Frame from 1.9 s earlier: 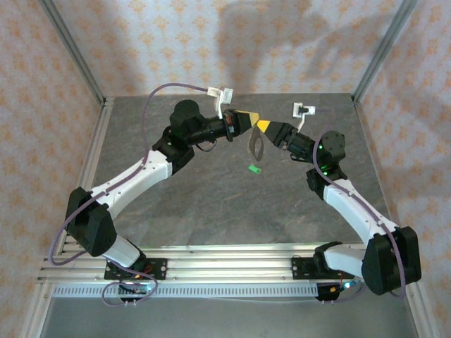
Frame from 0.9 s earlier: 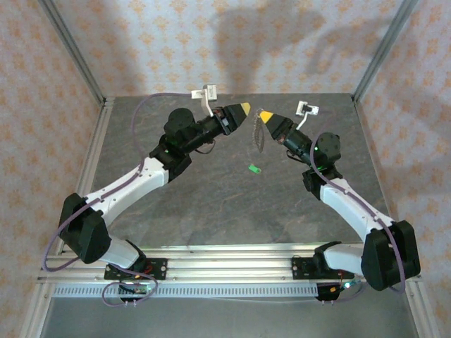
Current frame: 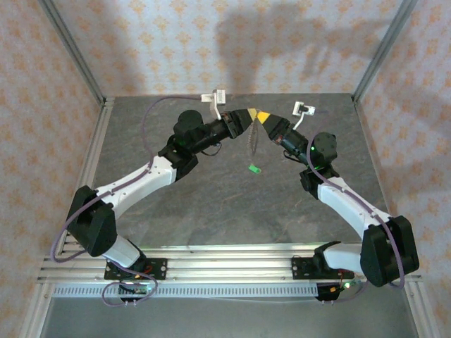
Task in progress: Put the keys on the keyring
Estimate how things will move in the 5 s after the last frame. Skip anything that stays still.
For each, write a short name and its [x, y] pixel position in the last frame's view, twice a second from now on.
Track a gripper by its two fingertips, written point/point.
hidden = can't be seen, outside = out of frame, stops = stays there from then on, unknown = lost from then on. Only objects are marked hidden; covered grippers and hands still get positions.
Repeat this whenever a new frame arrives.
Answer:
metal keyring with oval plate: [253, 135] [253, 136] [255, 137] [257, 138] [255, 142] [244, 147] [231, 148] [224, 146] stops
robot's left gripper: [251, 111]/[254, 110] [254, 111]/[256, 111] [255, 112]/[257, 112] [258, 111]/[258, 111] [257, 120]/[257, 120] [243, 127]/[243, 127] [223, 129]/[223, 129] [221, 126]/[221, 126] stops
robot's right gripper: [259, 114]/[259, 114] [259, 114]/[259, 114] [259, 114]/[259, 114] [260, 112]/[260, 112] [282, 107]/[283, 110] [279, 118]/[284, 124] [266, 151]/[273, 155] [263, 166]/[270, 167] [258, 171]/[265, 170] [259, 171]/[263, 171] [261, 170]/[261, 170]

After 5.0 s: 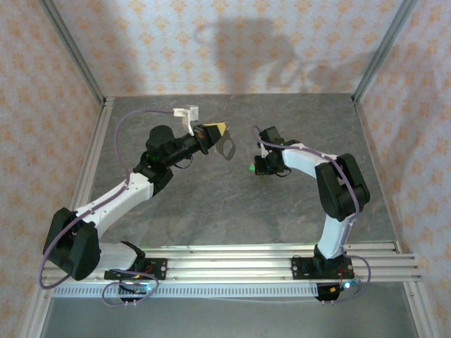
metal keyring with oval plate: [225, 144] [235, 149] [244, 153] [249, 156] [241, 150] [256, 154] [252, 154] [246, 147] [247, 149] [248, 150] [249, 151]
key with green tag: [254, 168] [257, 154] [260, 140] [261, 136] [256, 139] [250, 137] stops
robot's left gripper: [224, 125]/[224, 125] [224, 125]/[224, 125] [234, 132]/[234, 132] [239, 130]/[239, 130] [245, 133]/[245, 133] [247, 131]/[247, 131] stops
robot's right gripper: [261, 170]/[261, 170] [262, 153]/[262, 153] [263, 138]/[263, 138] [265, 132]/[265, 132] [264, 131]/[264, 131] [254, 133]/[254, 133] [255, 134]/[255, 134] [254, 132]/[254, 132] [254, 131]/[254, 131] [257, 129]/[257, 129] [254, 134]/[254, 134]

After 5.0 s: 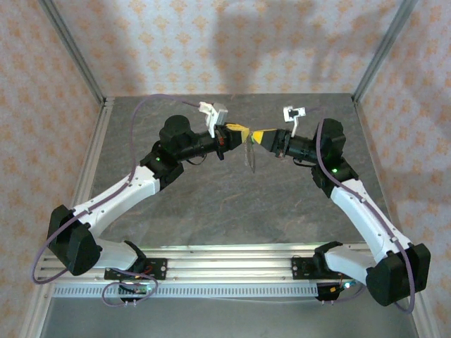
metal keyring with oval plate: [249, 151] [249, 147] [252, 151] [252, 153] [252, 148] [253, 143] stops
key with green tag: [252, 138] [254, 142] [254, 142] [253, 140] [255, 137] [257, 134] stops
robot's left gripper: [248, 130]/[248, 130] [249, 131]/[249, 131] [250, 131]/[250, 131] [250, 127]/[250, 127] [252, 122]/[252, 122] [253, 121]/[253, 121] stops
robot's right gripper: [254, 134]/[254, 134] [257, 137]/[257, 137] [260, 137]/[262, 136] [261, 125]/[263, 125] [263, 116]/[264, 115] [259, 118]/[259, 117] [257, 117]/[258, 117] [257, 117]/[258, 116] [257, 118]/[258, 117] [255, 121]/[255, 120] [260, 123]/[260, 122]

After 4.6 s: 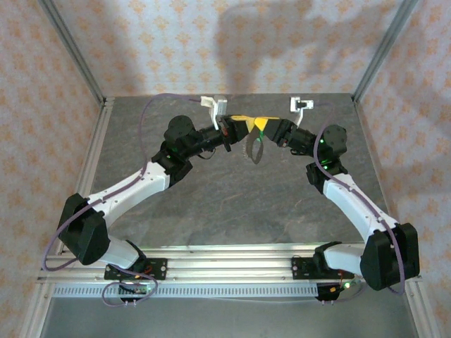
metal keyring with oval plate: [254, 143] [253, 141] [252, 139] [249, 137] [246, 135] [242, 134] [241, 138] [235, 142] [235, 140] [245, 142] [253, 140]
key with green tag: [261, 133] [259, 132] [258, 130] [256, 129] [253, 128] [251, 127] [249, 131] [247, 131] [247, 131] [249, 131] [255, 129]
robot's left gripper: [254, 119]/[254, 119] [253, 117]/[253, 117] [254, 118]/[254, 118] [254, 118]/[254, 118] [238, 110]/[243, 112] [223, 87]/[231, 95] [232, 103]/[235, 108] [239, 115]/[241, 119] [241, 119]/[242, 121] [244, 124]/[244, 124] [252, 122]/[252, 122]
robot's right gripper: [256, 121]/[256, 121] [261, 123]/[261, 123] [261, 123]/[261, 122] [257, 122]/[257, 122] [255, 123]/[255, 123] [248, 120]/[248, 120] [245, 125]/[245, 125] [244, 124]/[244, 124] [244, 124]/[244, 124] [245, 124]/[245, 124] [253, 123]/[255, 123]

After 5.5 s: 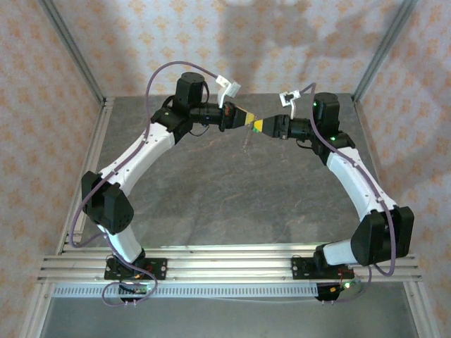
metal keyring with oval plate: [249, 134] [249, 134] [242, 137] [244, 128] [248, 131] [247, 127] [245, 122] [243, 118] [250, 120] [256, 125] [256, 125]
key with green tag: [255, 127] [257, 120] [256, 121] [251, 125] [255, 117] [255, 117] [253, 117] [251, 116] [256, 115] [260, 116] [260, 116]
robot's left gripper: [252, 117]/[252, 117] [252, 113]/[252, 113] [253, 112]/[253, 112] [252, 113]/[252, 113] [248, 105]/[248, 105] [250, 106]/[250, 106] [251, 100]/[251, 100] [253, 103]/[253, 103] [253, 104]/[253, 104] [254, 105]/[254, 105] [256, 102]/[256, 102]
robot's right gripper: [255, 124]/[258, 124] [256, 124]/[258, 124] [257, 120]/[257, 120] [253, 126]/[253, 126] [263, 121]/[267, 121] [281, 105]/[285, 109] [277, 103]/[281, 107] [256, 105]/[260, 107] [258, 114]/[262, 116] [277, 97]/[280, 100] [266, 89]/[266, 92]

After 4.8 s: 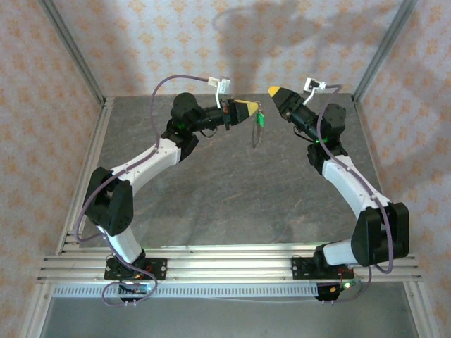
metal keyring with oval plate: [257, 126] [255, 123] [254, 123] [251, 122] [251, 121] [251, 120] [252, 121] [252, 121] [252, 119] [250, 120] [245, 120]
key with green tag: [260, 118] [259, 113] [259, 112] [257, 112] [258, 112] [258, 112] [259, 111] [260, 110] [259, 110] [256, 110] [252, 109]
robot's left gripper: [256, 104]/[256, 104] [255, 100]/[255, 100] [255, 99]/[255, 99] [255, 99]/[255, 99] [255, 100]/[255, 100] [255, 99]/[255, 99] [256, 98]/[256, 98] [256, 98]/[256, 98] [255, 97]/[255, 98] [238, 88]/[242, 89] [244, 96]/[247, 100]
robot's right gripper: [270, 89]/[271, 92] [260, 91]/[261, 93] [260, 95]/[260, 96] [259, 95]/[259, 96] [262, 97]/[262, 98] [270, 98]/[270, 99] [260, 98]/[260, 99] [259, 97]/[259, 97] [259, 98]/[259, 98] [258, 102]/[258, 102] [253, 101]/[253, 101]

